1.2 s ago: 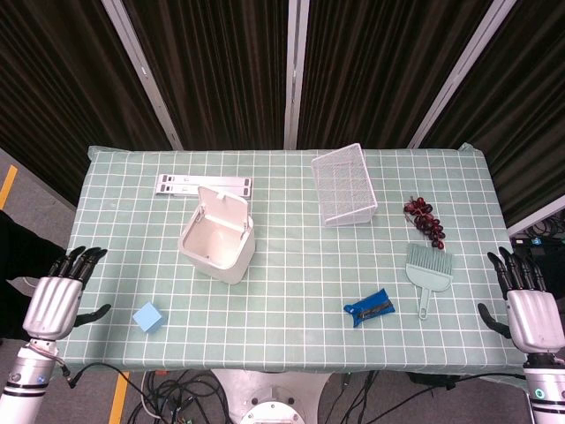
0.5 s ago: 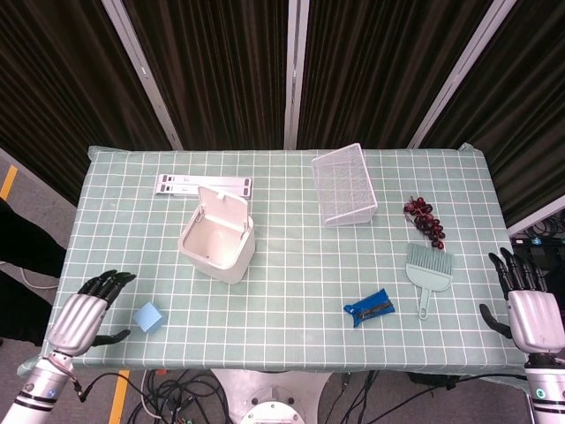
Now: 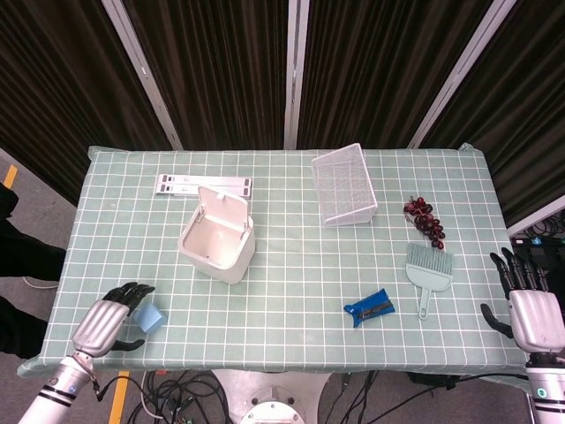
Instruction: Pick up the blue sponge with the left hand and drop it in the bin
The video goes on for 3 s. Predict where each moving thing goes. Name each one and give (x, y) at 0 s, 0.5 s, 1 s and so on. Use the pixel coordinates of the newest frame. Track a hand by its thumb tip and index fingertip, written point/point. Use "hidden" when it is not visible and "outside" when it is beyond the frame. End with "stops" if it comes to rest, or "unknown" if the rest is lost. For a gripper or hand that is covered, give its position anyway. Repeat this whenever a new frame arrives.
light blue sponge cube: (148, 318) (148, 318) (150, 319) (146, 288) (153, 251) (208, 237) (223, 258)
left hand: (144, 341)/(154, 288) (148, 340)/(161, 292) (156, 334)/(162, 304) (154, 301)/(154, 275) (162, 265)/(160, 240) (209, 248)/(213, 214) (200, 254)/(210, 193)

